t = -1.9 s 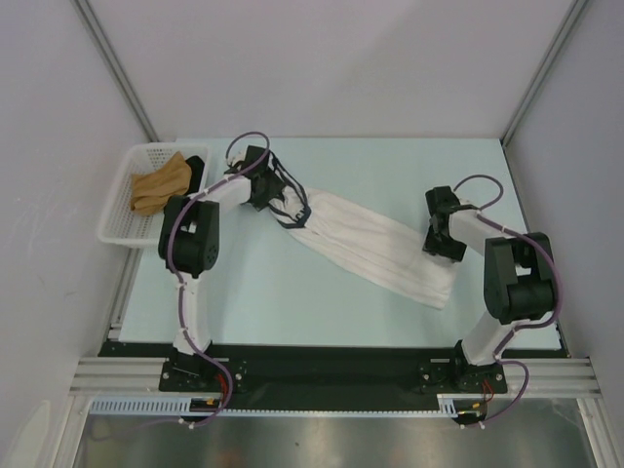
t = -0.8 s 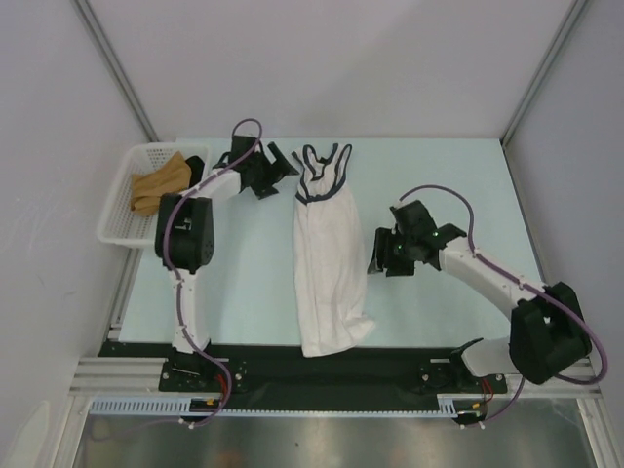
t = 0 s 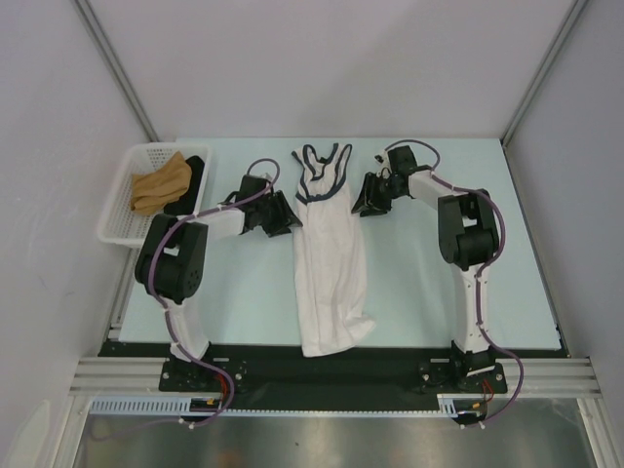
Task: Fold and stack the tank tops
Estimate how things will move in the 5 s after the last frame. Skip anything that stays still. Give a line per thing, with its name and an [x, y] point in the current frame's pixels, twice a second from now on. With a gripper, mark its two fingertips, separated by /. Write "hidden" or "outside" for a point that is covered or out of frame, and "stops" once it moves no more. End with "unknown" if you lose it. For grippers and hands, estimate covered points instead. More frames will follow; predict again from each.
white tank top with navy trim: [330, 254] [330, 247] [329, 237] [329, 237] [330, 238] [331, 239] [331, 237] [331, 231] [332, 215] [332, 211] [332, 206]
robot's left gripper: [291, 230]/[302, 225] [304, 214]/[304, 214] [285, 221]/[306, 212] [270, 281]/[292, 276] [271, 306]/[289, 304] [280, 319]/[293, 318] [291, 333]/[291, 333] [302, 301]/[302, 301] [293, 237]/[293, 237] [298, 221]/[298, 221] [300, 202]/[300, 202]
robot's right gripper: [353, 213]/[361, 216] [360, 212]/[360, 212] [367, 209]/[380, 216] [360, 301]/[377, 302] [351, 322]/[356, 322] [364, 330]/[364, 330] [367, 331]/[367, 331] [366, 285]/[366, 285] [368, 231]/[368, 231] [370, 214]/[370, 214] [369, 200]/[369, 200]

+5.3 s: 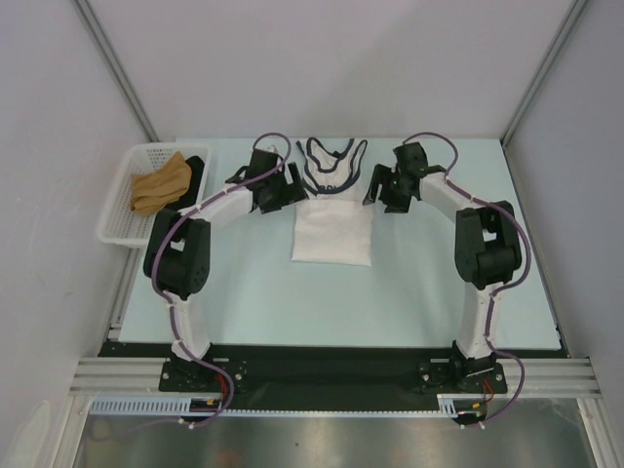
white tank top with navy trim: [332, 204] [332, 204] [334, 207] [338, 220] [341, 228] [344, 236] [345, 238] [344, 234] [345, 224] stops
robot's left gripper: [282, 207]/[308, 198] [288, 259]/[309, 255] [299, 261]/[300, 261] [301, 294]/[301, 294] [303, 327]/[303, 327] [309, 293]/[309, 293] [304, 249]/[304, 249] [308, 212]/[308, 212] [313, 192]/[313, 192] [294, 203]/[310, 197] [329, 223]/[336, 221]
robot's right gripper: [364, 204]/[385, 211] [362, 253]/[380, 258] [364, 263]/[364, 263] [370, 296]/[370, 296] [384, 327]/[384, 327] [384, 283]/[384, 283] [386, 243]/[386, 243] [382, 210]/[382, 210] [381, 195]/[381, 195] [383, 201]/[393, 207] [358, 224]/[359, 224]

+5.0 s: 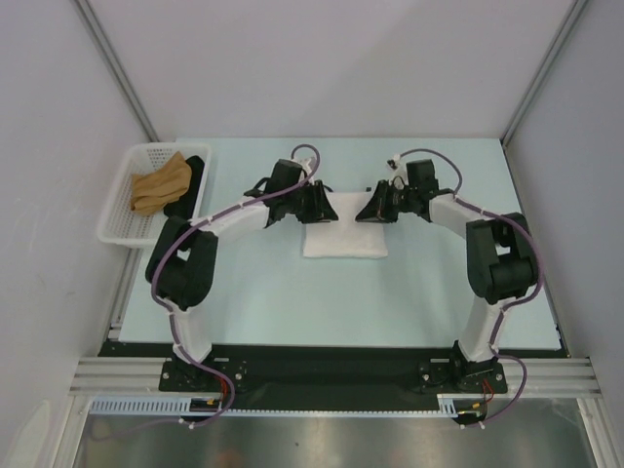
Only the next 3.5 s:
robot's left gripper: [330, 220]/[337, 218] [314, 243]/[324, 239] [328, 192]/[333, 191] [319, 208]/[325, 205] [274, 222]/[297, 217] [242, 248]/[269, 250] [240, 255]/[267, 261] unknown
robot's right gripper: [357, 219]/[358, 219] [372, 246]/[373, 247] [357, 198]/[358, 198] [371, 207]/[371, 208] [386, 209]/[402, 220] [409, 238]/[432, 243] [411, 255]/[434, 262] unknown

